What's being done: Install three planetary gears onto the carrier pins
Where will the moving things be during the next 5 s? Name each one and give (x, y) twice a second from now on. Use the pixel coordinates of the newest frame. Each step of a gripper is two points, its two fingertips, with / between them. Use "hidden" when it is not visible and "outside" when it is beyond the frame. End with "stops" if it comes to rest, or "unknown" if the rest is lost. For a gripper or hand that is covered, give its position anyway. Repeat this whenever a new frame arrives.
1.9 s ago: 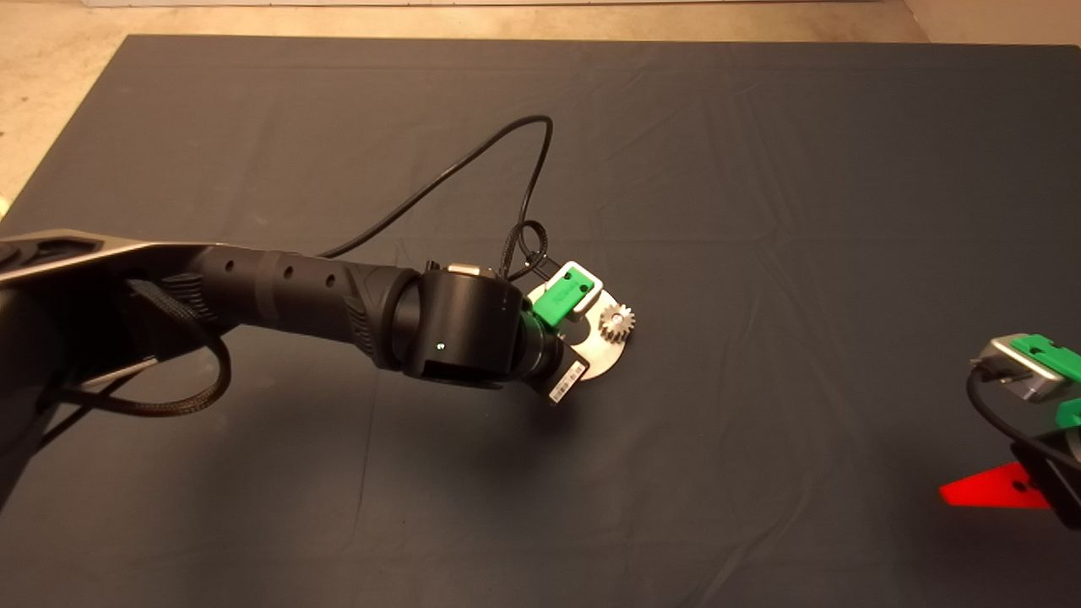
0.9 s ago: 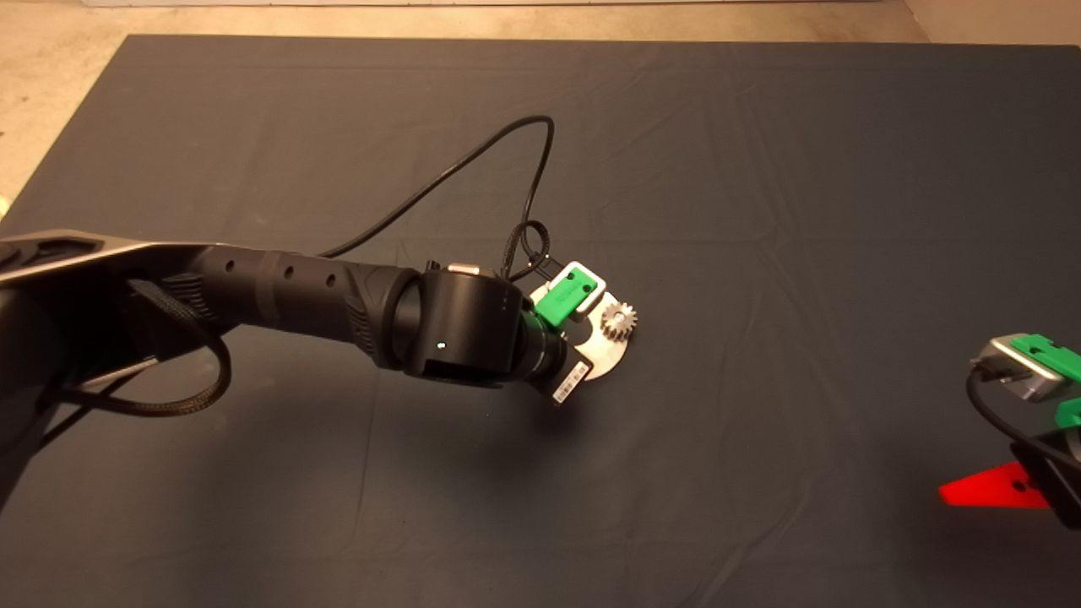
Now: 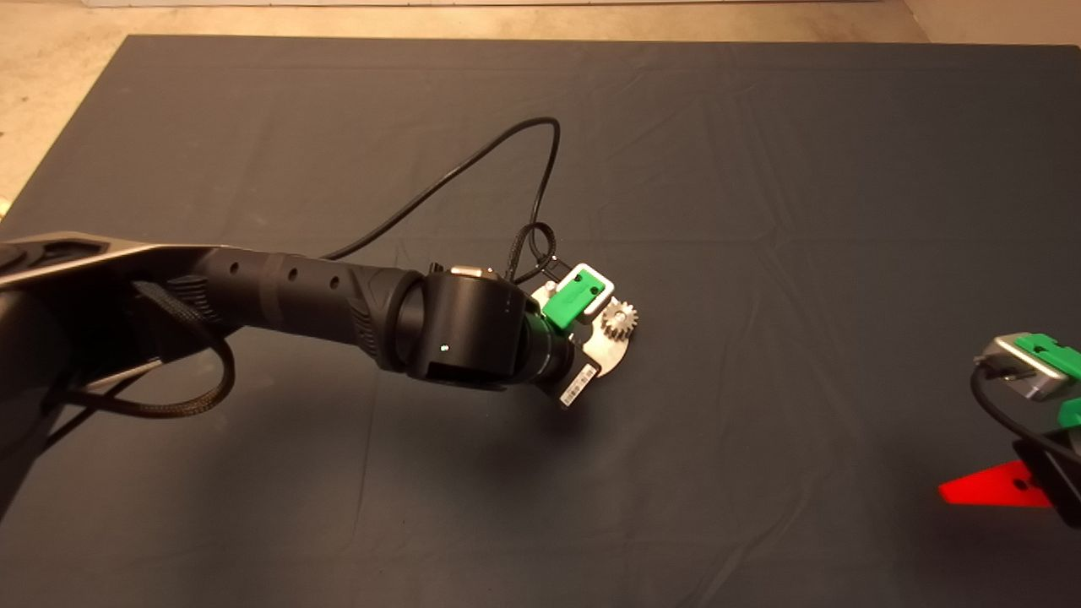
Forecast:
robot's left gripper: (558, 353)/(570, 363) (556, 355)/(568, 365) (554, 357)/(566, 367) (548, 356)/(560, 367) (547, 356)/(558, 366) (546, 355)/(557, 366) (543, 350)/(554, 361) (537, 348)/(548, 358) stops

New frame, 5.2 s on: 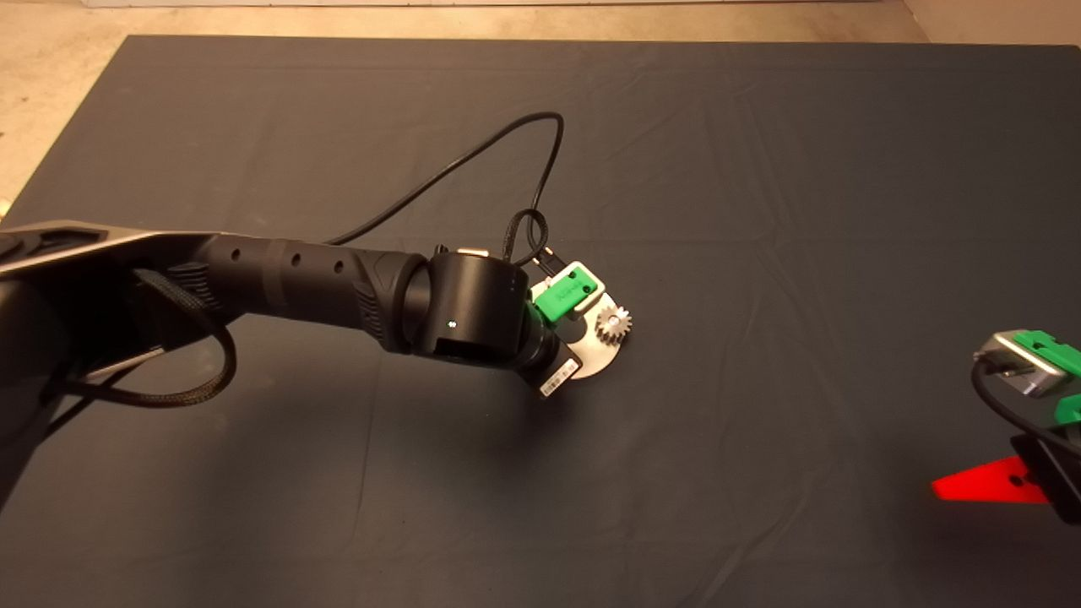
robot's left gripper: (533, 340)/(555, 362) (526, 312)/(551, 337) (479, 269)/(503, 292) (469, 247)/(492, 268) (475, 287)/(498, 305) (470, 287)/(493, 304) (468, 284)/(490, 302) (463, 279)/(485, 297) (468, 277)/(490, 295) (474, 276)/(495, 294) (484, 276)/(505, 294)

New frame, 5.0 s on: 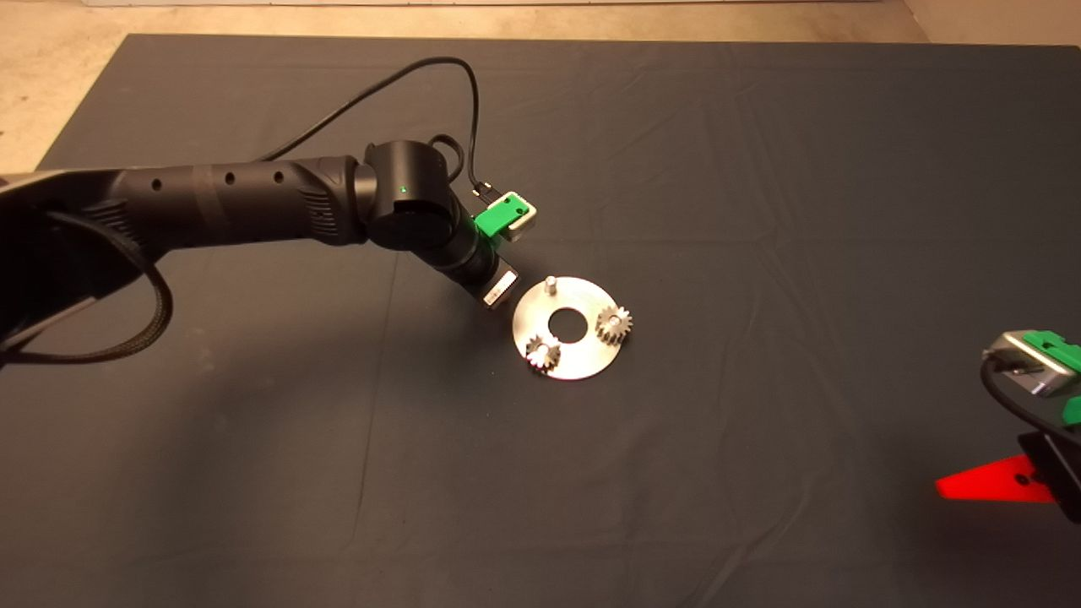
robot's left gripper: (484, 276)/(505, 294) (486, 279)/(505, 295) (488, 280)/(503, 293) (487, 285)/(499, 295) (484, 259)/(495, 270) (500, 241)/(511, 251) (532, 254)/(543, 264) (544, 255)/(555, 265) (548, 274)/(559, 283) (538, 264)/(548, 273) (541, 267)/(551, 276)

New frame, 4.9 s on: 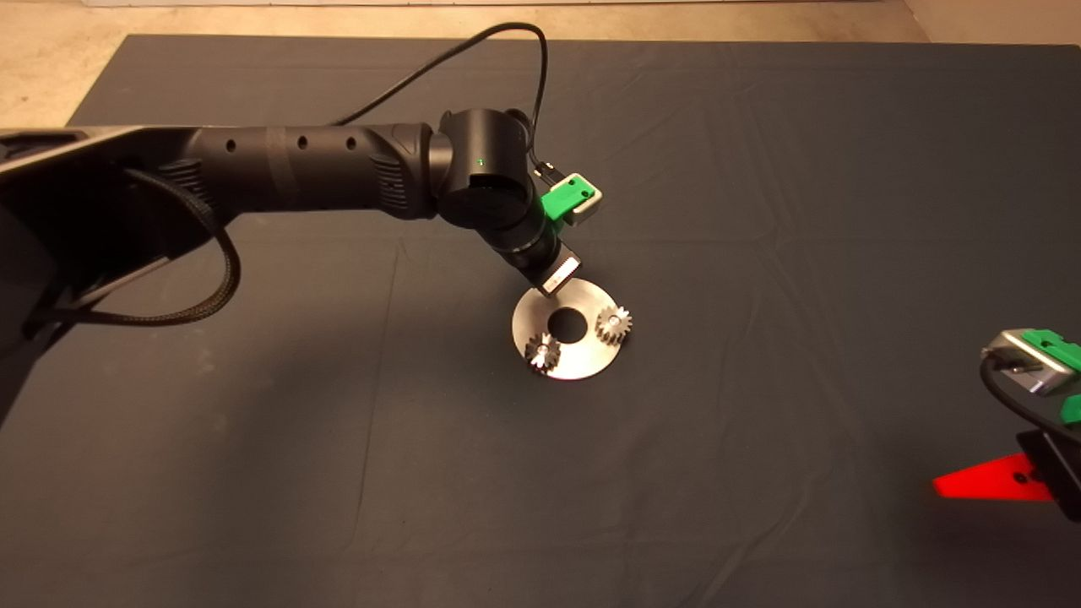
robot's left gripper: (541, 267)/(551, 276) (545, 268)/(555, 277) (550, 271)/(560, 280) (550, 272)/(561, 281) (550, 273)/(560, 282) (548, 271)/(563, 284) (548, 270)/(566, 287) (548, 269)/(570, 289) (545, 267)/(569, 289) (529, 272)/(557, 299) (408, 298)/(448, 329)
robot's right gripper: (946, 484)/(980, 477) (945, 484)/(980, 477) (945, 484)/(980, 477) (945, 484)/(980, 477) (945, 484)/(980, 477) (945, 484)/(980, 477) (945, 484)/(980, 477) (945, 484)/(979, 477) (945, 484)/(979, 477) (949, 484)/(984, 478) (900, 484)/(930, 470)

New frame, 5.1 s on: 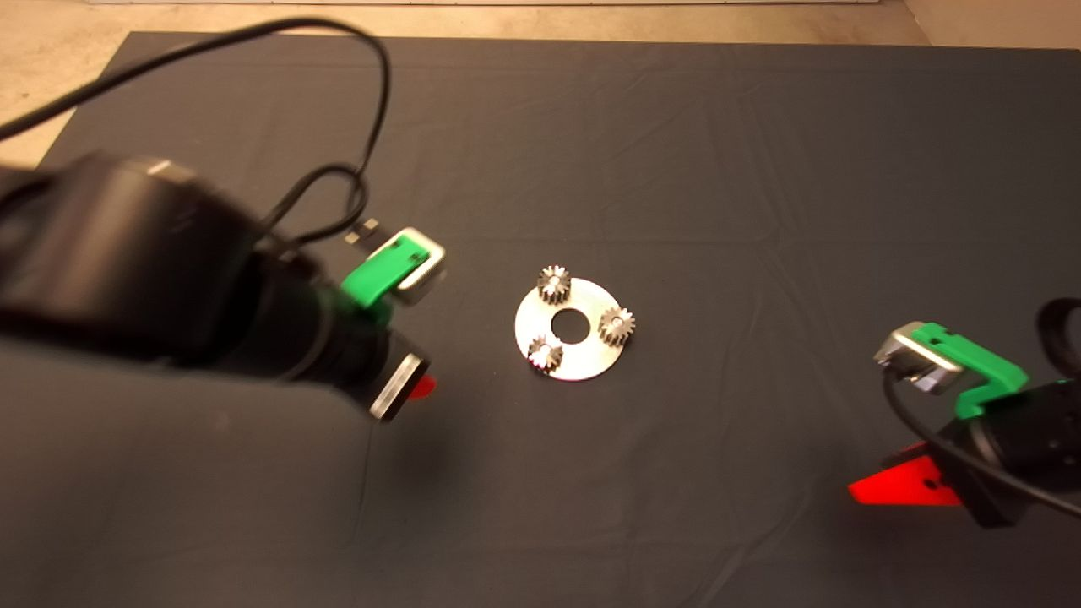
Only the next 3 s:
robot's left gripper: (376, 352)/(421, 381) (340, 460)/(394, 476) (414, 525)/(471, 545) (394, 523)/(452, 536) (390, 522)/(448, 534) (394, 523)/(451, 537) (376, 518)/(433, 530)
robot's right gripper: (861, 486)/(887, 466) (798, 481)/(826, 460) (784, 521)/(812, 496) (782, 534)/(813, 513) (790, 513)/(827, 498) (785, 500)/(823, 487) (787, 501)/(825, 489)

